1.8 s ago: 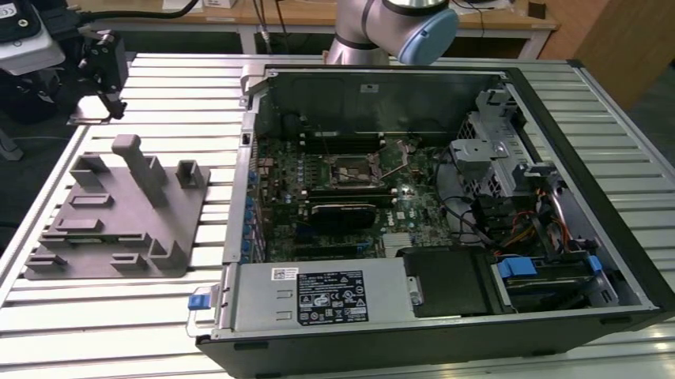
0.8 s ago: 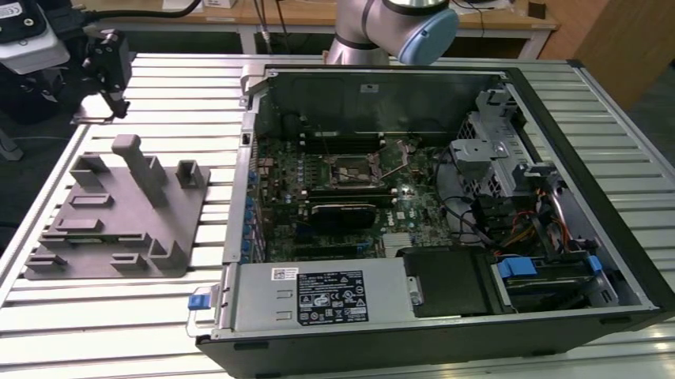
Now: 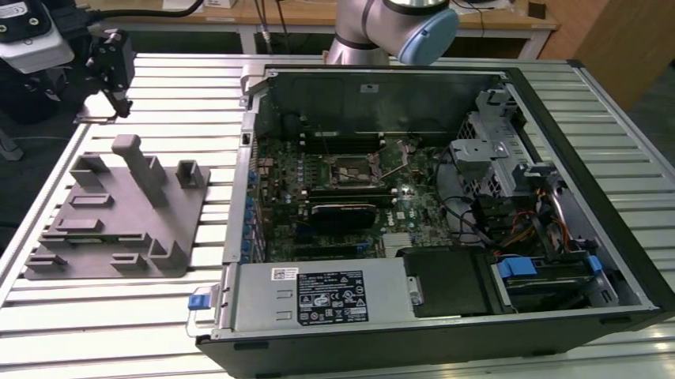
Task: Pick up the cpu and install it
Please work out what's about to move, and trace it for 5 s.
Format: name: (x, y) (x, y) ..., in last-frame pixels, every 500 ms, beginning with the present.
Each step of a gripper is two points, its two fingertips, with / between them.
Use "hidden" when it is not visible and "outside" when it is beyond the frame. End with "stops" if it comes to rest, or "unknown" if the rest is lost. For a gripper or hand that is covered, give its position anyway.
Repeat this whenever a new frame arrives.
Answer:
silver square CPU: (98, 107) (100, 107) (102, 107) (104, 107) (106, 106) (108, 106) (109, 106) (114, 105) (120, 105) (125, 105) (130, 104)
gripper: (123, 111)/(85, 112) (125, 111)/(87, 111) (126, 111)/(89, 111) (128, 110)/(90, 111) (130, 110)/(92, 110) (131, 110)/(94, 110) (134, 109)/(97, 110) (138, 109)/(101, 109) (144, 108)/(106, 109) (149, 108)/(112, 108) (154, 107)/(117, 107)

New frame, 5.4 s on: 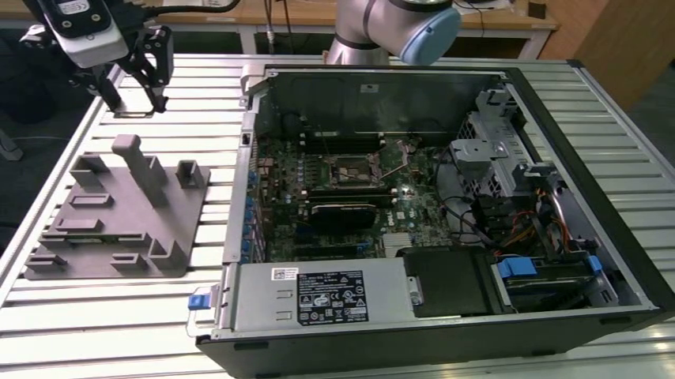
silver square CPU: (134, 103) (140, 103) (146, 103) (150, 103) (155, 102) (160, 102) (164, 102) (169, 102) (174, 102) (178, 102) (183, 101)
gripper: (159, 107)/(122, 107) (164, 107)/(127, 107) (168, 106)/(132, 107) (173, 106)/(137, 106) (178, 106)/(142, 106) (183, 106)/(146, 106) (188, 105)/(151, 106) (192, 105)/(156, 106) (197, 105)/(161, 105) (201, 105)/(165, 105) (205, 105)/(169, 105)

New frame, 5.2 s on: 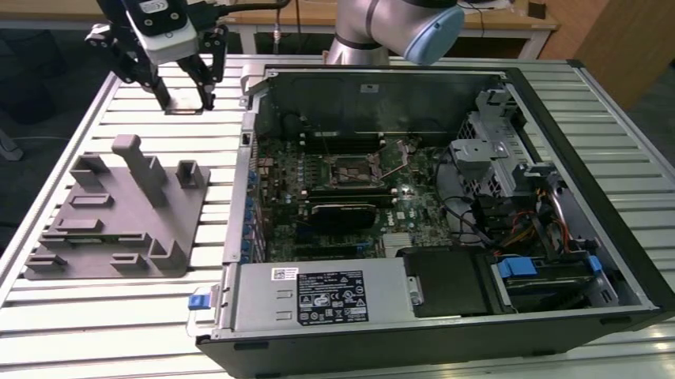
silver square CPU: (185, 101) (189, 101) (192, 101) (196, 100) (200, 100) (204, 100) (209, 99) (213, 99) (217, 99) (220, 99) (226, 99)
gripper: (207, 104)/(171, 105) (211, 104)/(175, 104) (215, 104)/(179, 104) (219, 104)/(183, 104) (223, 104)/(187, 104) (226, 103)/(191, 104) (230, 103)/(194, 103) (234, 103)/(198, 103) (237, 103)/(202, 103) (241, 102)/(206, 103) (246, 102)/(210, 102)

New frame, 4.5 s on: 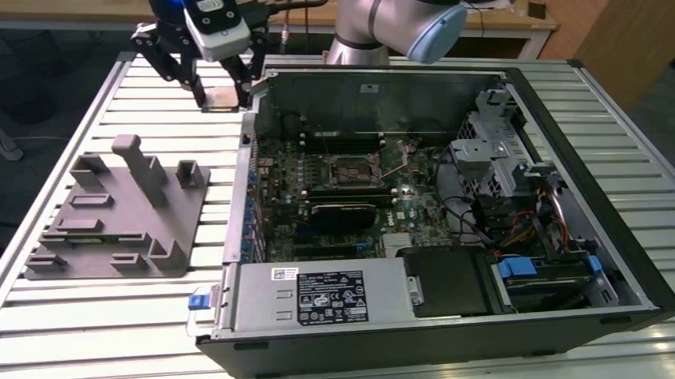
silver square CPU: (220, 99) (226, 99) (232, 98) (241, 97) (250, 97) (259, 96) (269, 95) (277, 94) (285, 94) (293, 94) (301, 93)
gripper: (241, 102)/(206, 103) (246, 102)/(210, 102) (252, 102)/(217, 102) (260, 101)/(225, 102) (269, 101)/(234, 101) (279, 100)/(244, 100) (288, 99)/(253, 99) (295, 98)/(261, 99) (303, 98)/(269, 98) (311, 97)/(277, 98) (318, 97)/(284, 97)

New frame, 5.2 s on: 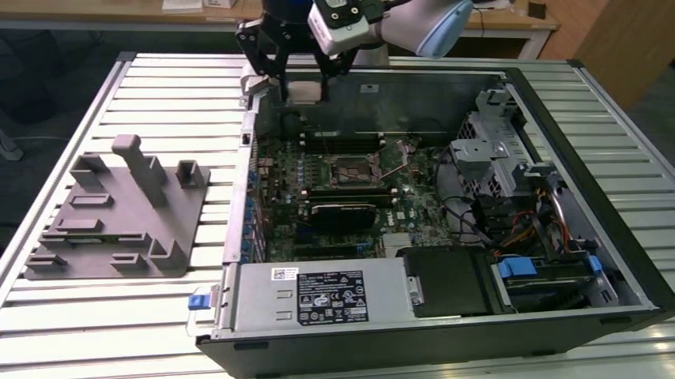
silver square CPU: (304, 93) (311, 93) (317, 93) (323, 93) (326, 94) (329, 95) (332, 96) (334, 97) (335, 101) (335, 106) (334, 111)
gripper: (321, 97)/(287, 97) (328, 97)/(294, 97) (334, 97)/(301, 97) (340, 96)/(306, 97) (346, 96)/(312, 96) (351, 96)/(318, 96) (352, 96)/(319, 96) (351, 100)/(318, 100) (351, 105)/(318, 105) (350, 110)/(318, 110) (350, 115)/(318, 115)

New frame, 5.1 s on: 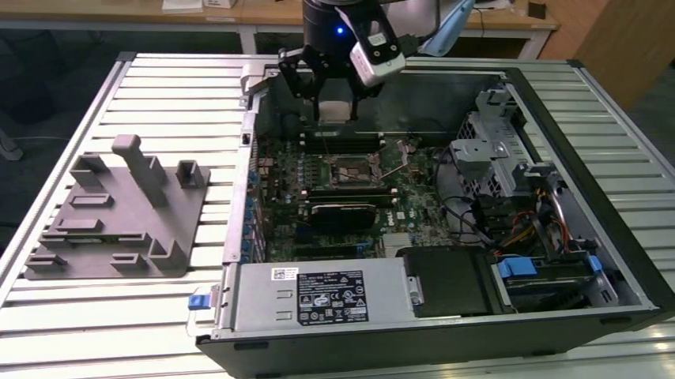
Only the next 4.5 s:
silver square CPU: (334, 112) (336, 117) (339, 123) (343, 128) (346, 134) (348, 136) (350, 139) (351, 141) stops
gripper: (350, 116)/(318, 116) (350, 121)/(319, 121) (355, 128)/(325, 129) (357, 133)/(327, 133) (359, 137)/(330, 137) (361, 140)/(333, 141) (362, 143)/(334, 143) (363, 144)/(335, 145) stops

